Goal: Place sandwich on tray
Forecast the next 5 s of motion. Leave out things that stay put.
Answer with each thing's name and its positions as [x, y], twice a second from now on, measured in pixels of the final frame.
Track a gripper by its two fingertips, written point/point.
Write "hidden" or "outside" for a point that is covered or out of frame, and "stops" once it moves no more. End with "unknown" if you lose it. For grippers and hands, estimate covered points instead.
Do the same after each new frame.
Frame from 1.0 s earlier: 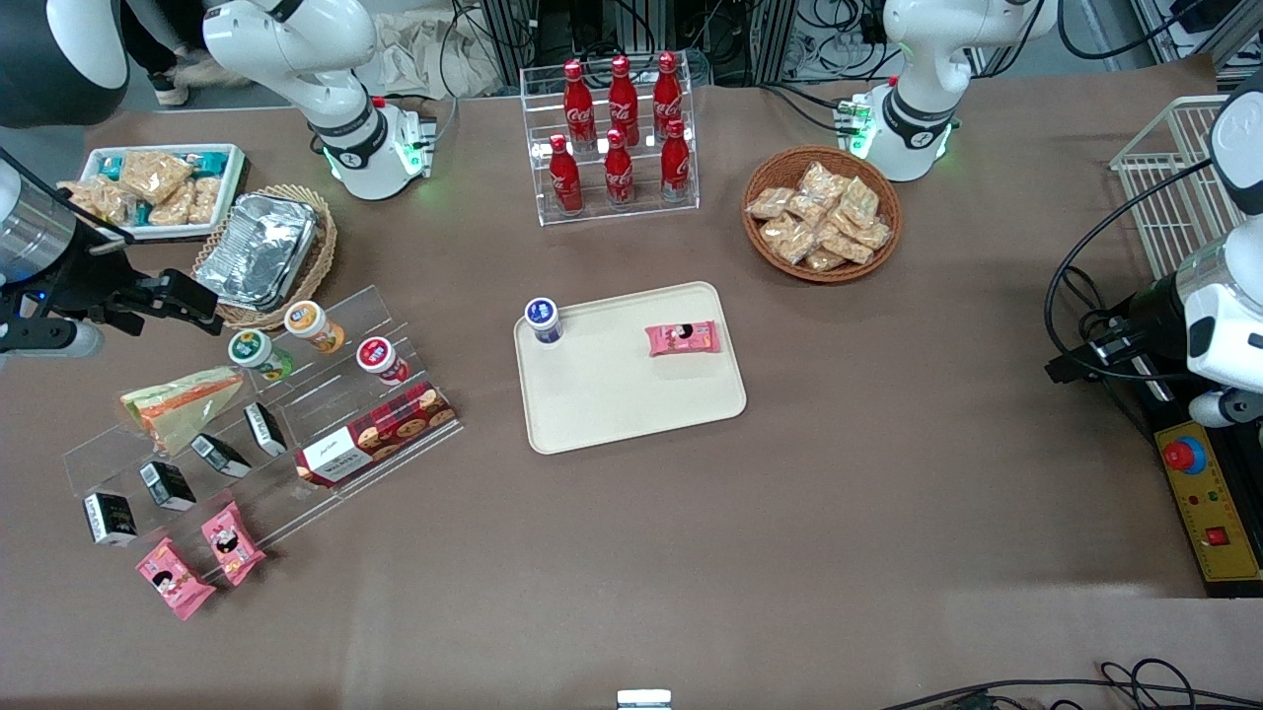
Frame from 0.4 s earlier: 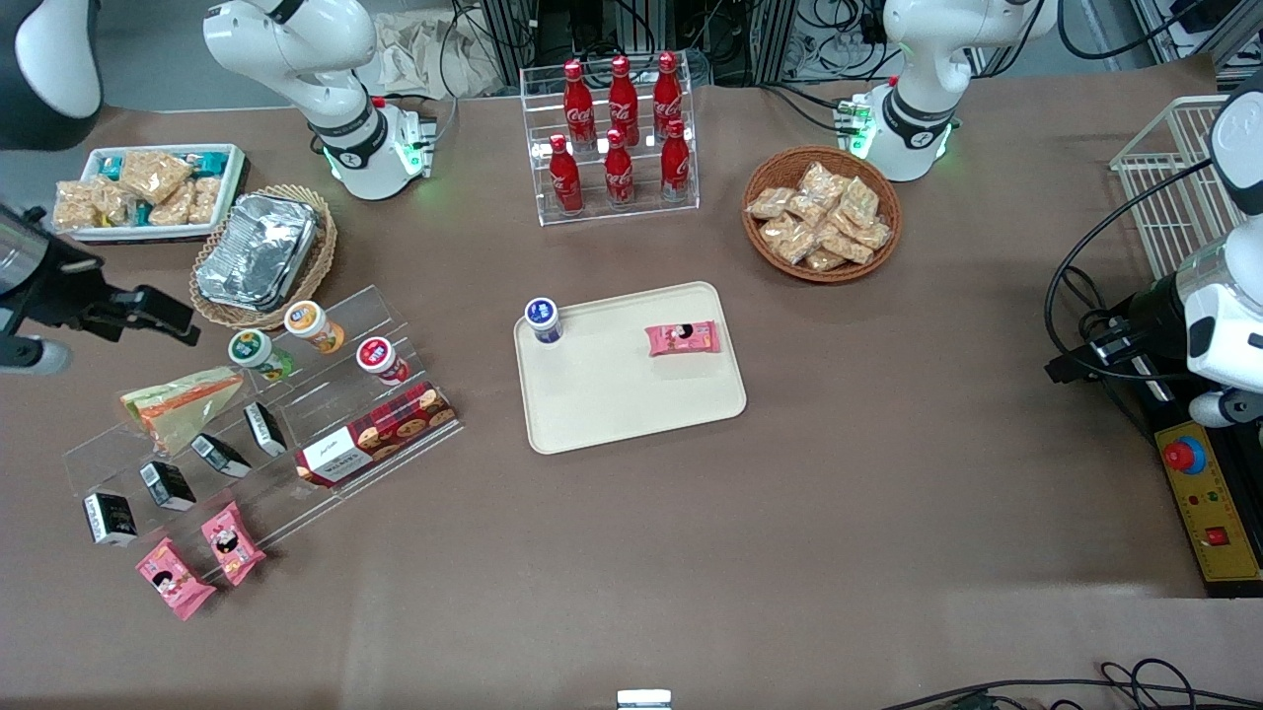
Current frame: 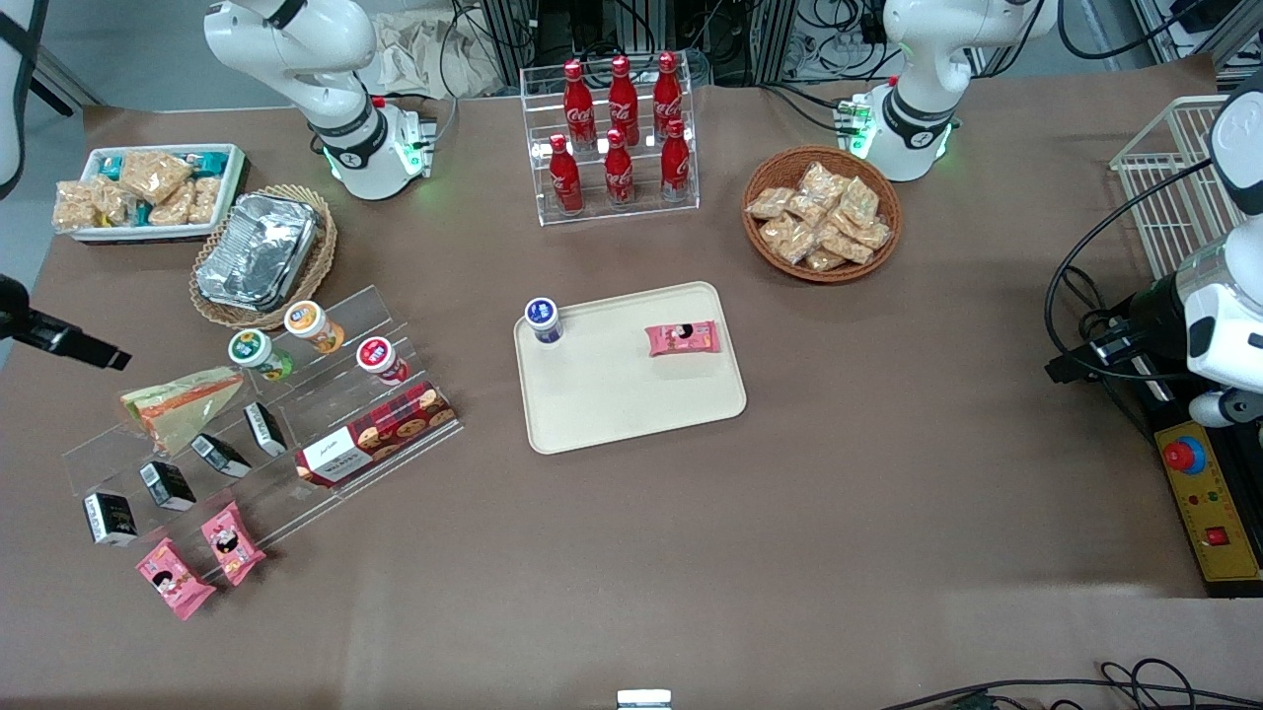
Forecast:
wrapped triangular sandwich: [181, 404] [181, 404] [181, 404] [181, 404] [181, 404] [183, 402] [192, 395] [240, 398] [424, 392] [545, 382] [611, 379]
gripper: [68, 337]/[127, 361] [79, 349]/[111, 399] [90, 384]/[115, 434] [116, 396]/[141, 445] [137, 404]/[165, 447] [157, 409]/[178, 437] [156, 405]/[168, 419] [208, 411]/[215, 423] [406, 404]/[412, 417] [524, 382]/[529, 395] [589, 378]/[592, 390]

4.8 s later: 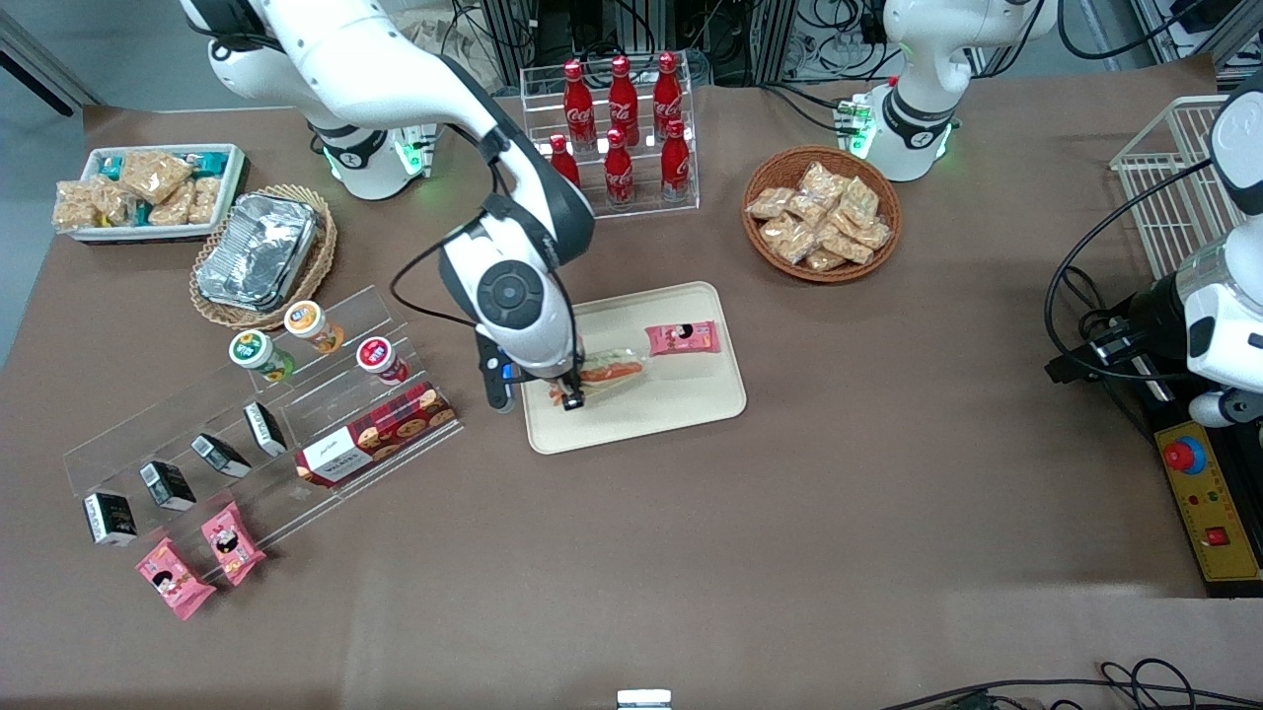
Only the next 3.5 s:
wrapped triangular sandwich: [600, 377] [633, 384] stops
gripper: [573, 375]/[576, 387] [612, 379]/[614, 391] [613, 387]/[615, 398] [609, 379]/[614, 413] [598, 369]/[608, 418] [569, 332]/[597, 381] [401, 292]/[463, 316] [230, 349]/[309, 347]

